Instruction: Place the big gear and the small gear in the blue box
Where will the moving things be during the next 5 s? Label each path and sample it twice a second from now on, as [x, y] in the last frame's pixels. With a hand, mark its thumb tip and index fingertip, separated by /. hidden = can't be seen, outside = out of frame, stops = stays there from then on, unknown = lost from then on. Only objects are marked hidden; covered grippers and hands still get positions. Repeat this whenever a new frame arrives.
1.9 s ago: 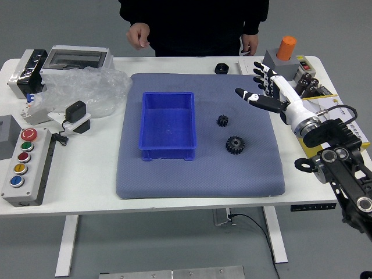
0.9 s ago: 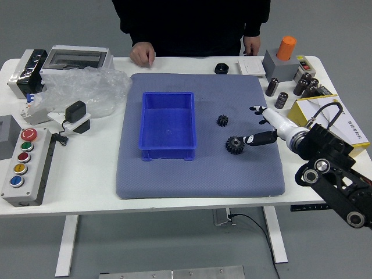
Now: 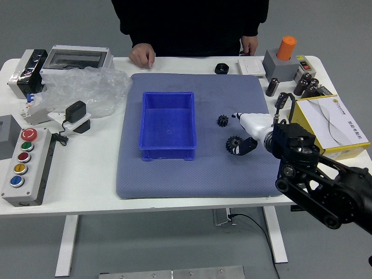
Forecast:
big black gear: [235, 145] [235, 145] [235, 145] [235, 145] [235, 145] [236, 140] [236, 130] [227, 118] [205, 124] stops
white and black robot hand: [233, 151]/[233, 116] [235, 154]/[236, 126] [229, 155]/[232, 130] [227, 156]/[231, 135] [229, 155]/[231, 137] [231, 149]/[232, 132] [230, 139]/[232, 122] [225, 123]/[226, 106] [207, 110]/[206, 95] [212, 112]/[210, 97] [218, 115]/[218, 101]
human hand on the left: [150, 66]/[146, 67] [149, 66]/[145, 67] [149, 66]/[145, 67] [149, 66]/[145, 67] [149, 65]/[146, 66] [150, 65]/[146, 66] [151, 66]/[146, 67] [151, 66]/[146, 67] [151, 66]/[146, 67] [143, 62]/[143, 65] [139, 67]/[137, 77]

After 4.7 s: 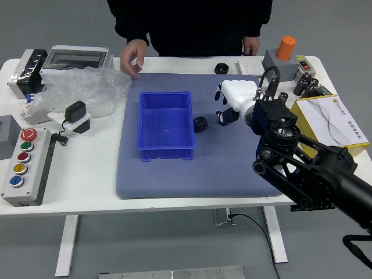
big black gear: [200, 124] [204, 126] [208, 128] [213, 130] [217, 132] [221, 134] [225, 136] [230, 138] stops
white and black robot hand: [217, 113]/[216, 99] [218, 116]/[218, 101] [220, 119]/[221, 103] [221, 121]/[223, 105] [222, 124]/[225, 107] [223, 126]/[227, 109] [224, 129]/[229, 111] [225, 131]/[232, 113] [226, 136]/[232, 118] [226, 142]/[230, 124] [225, 146]/[230, 130]
human hand on the left: [139, 66]/[138, 76] [139, 67]/[137, 78] [139, 68]/[137, 80] [138, 68]/[136, 82] [138, 69]/[136, 84] [138, 69]/[135, 86] [138, 70]/[135, 88] [138, 71]/[134, 90] [142, 71]/[136, 90] [149, 70]/[139, 88] [147, 66]/[139, 83]

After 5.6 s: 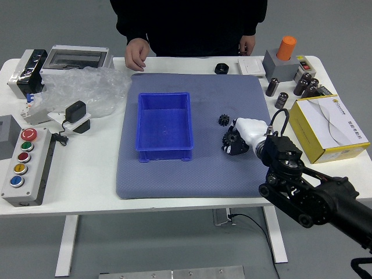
big black gear: [231, 139] [232, 137] [231, 123] [221, 105] [204, 115] [187, 125] [173, 133] [170, 135] stops
white and black robot hand: [223, 148]/[229, 131] [224, 144]/[230, 129] [223, 131]/[229, 115] [214, 112]/[219, 95] [197, 117]/[203, 97] [181, 122]/[187, 99] [166, 125]/[173, 97] [164, 117]/[173, 81] [192, 112]/[199, 90] [212, 115]/[217, 102] [216, 119]/[221, 107]
human hand on the left: [142, 60]/[144, 70] [150, 58]/[145, 63] [151, 58]/[146, 64] [149, 62]/[144, 69] [146, 72]/[141, 83] [142, 82]/[139, 97] [144, 81]/[141, 96] [162, 49]/[155, 50] [177, 56]/[152, 61] [184, 60]/[152, 65] [184, 60]/[152, 65]
human hand on the right: [241, 52]/[245, 56] [241, 52]/[245, 56] [242, 52]/[246, 56] [244, 51]/[248, 55] [251, 51]/[255, 54] [257, 51]/[262, 54] [262, 51]/[268, 53] [264, 51]/[269, 55] outside outside outside

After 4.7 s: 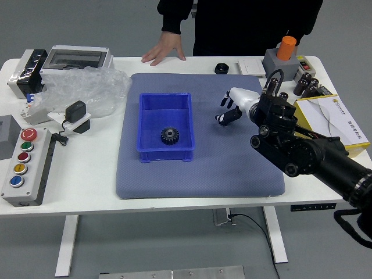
small black gear: [224, 120] [224, 120] [224, 120] [224, 120] [224, 120] [224, 120] [223, 119] [223, 115] [224, 106] [219, 96] [204, 90]
white and black robot hand: [216, 117]/[221, 105] [216, 121]/[221, 109] [215, 123]/[220, 111] [216, 125]/[221, 113] [219, 127]/[222, 115] [222, 127]/[223, 115] [223, 125]/[223, 114] [223, 121]/[223, 110] [226, 112]/[226, 100] [221, 102]/[220, 90] [207, 98]/[205, 84]
human hand on the left: [184, 60]/[152, 65] [184, 60]/[152, 65] [183, 60]/[152, 65] [183, 60]/[152, 65] [182, 60]/[151, 65] [172, 50]/[158, 55] [167, 50]/[162, 53] [170, 60]/[164, 64] [170, 60]/[164, 65] [170, 60]/[164, 65] [164, 54]/[161, 58]

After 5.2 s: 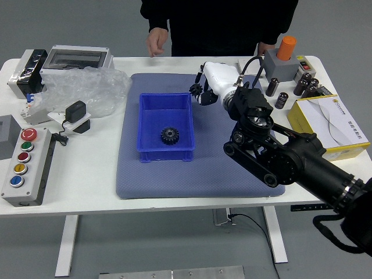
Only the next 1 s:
small black gear: [196, 90] [180, 103] [181, 124]
white and black robot hand: [198, 98]/[196, 83] [183, 112]/[180, 96] [180, 122]/[183, 108]
human hand on the left: [161, 50]/[158, 53] [148, 59]/[149, 65] [152, 56]/[151, 60]
human hand on the right: [260, 54]/[265, 57] [252, 55]/[257, 58] [245, 54]/[250, 57]

